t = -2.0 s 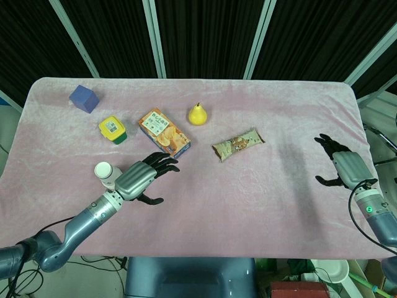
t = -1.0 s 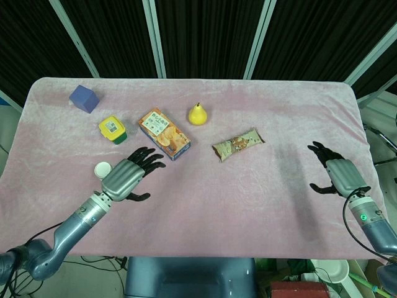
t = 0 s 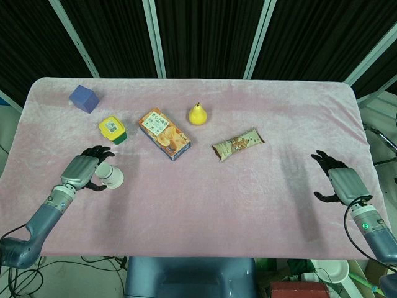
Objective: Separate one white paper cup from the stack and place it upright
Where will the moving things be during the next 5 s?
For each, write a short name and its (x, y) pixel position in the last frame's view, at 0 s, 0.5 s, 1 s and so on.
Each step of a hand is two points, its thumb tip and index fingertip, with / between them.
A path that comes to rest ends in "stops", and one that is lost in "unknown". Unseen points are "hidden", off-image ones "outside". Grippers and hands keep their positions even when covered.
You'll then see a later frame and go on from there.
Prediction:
stack of white paper cups: (110, 176) (110, 176) (109, 175) (113, 172) (144, 169) (174, 158) (198, 155) (208, 157) (211, 158) (213, 162) (215, 164)
white paper cup: (111, 177) (111, 177) (111, 176) (115, 173) (149, 170) (179, 159) (203, 156) (213, 157) (217, 160) (219, 163) (220, 165)
left robot hand: (107, 186)/(115, 155) (108, 186)/(117, 158) (112, 182)/(119, 164) (115, 177)/(118, 164) (143, 170)/(146, 157) (169, 155)/(176, 146) (191, 150)/(199, 142) (201, 151)/(209, 144) (205, 153)/(212, 146) (207, 156)/(215, 149) (208, 157)/(215, 150)
right robot hand: (314, 193)/(311, 155) (315, 193)/(312, 155) (317, 193)/(315, 156) (319, 191)/(317, 152) (311, 181)/(309, 141) (295, 170)/(295, 129) (266, 163)/(262, 130) (240, 163)/(233, 140) (231, 166)/(223, 148) (232, 167)/(224, 152) (231, 168)/(227, 159)

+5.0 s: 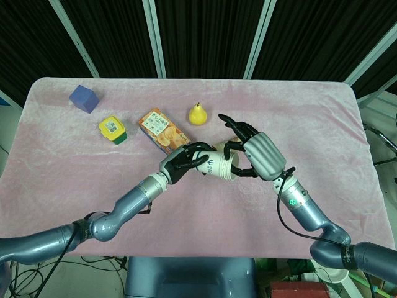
stack of white paper cups: (215, 164) (215, 165) (207, 161) (184, 156) (161, 166) (129, 172) (125, 179) stops
white paper cup: (220, 165) (221, 166) (225, 166) (245, 166) (258, 181) (266, 202) (265, 203) (265, 202) (267, 201) (264, 188) (264, 188)
left robot hand: (208, 157)/(215, 150) (208, 158)/(215, 151) (202, 155)/(208, 148) (180, 150)/(185, 143) (162, 166)/(165, 155) (135, 178)/(138, 165) (131, 185)/(136, 170) (129, 182)/(137, 162) (127, 179)/(134, 157) (124, 176)/(133, 151) (106, 174)/(113, 145)
right robot hand: (231, 168)/(227, 159) (233, 169)/(228, 160) (240, 167)/(238, 158) (257, 167)/(258, 160) (265, 178)/(266, 172) (266, 194)/(267, 190) (263, 196)/(264, 192) (263, 196)/(264, 191) (264, 194)/(264, 190) (262, 191)/(251, 160) (300, 166)/(298, 125)

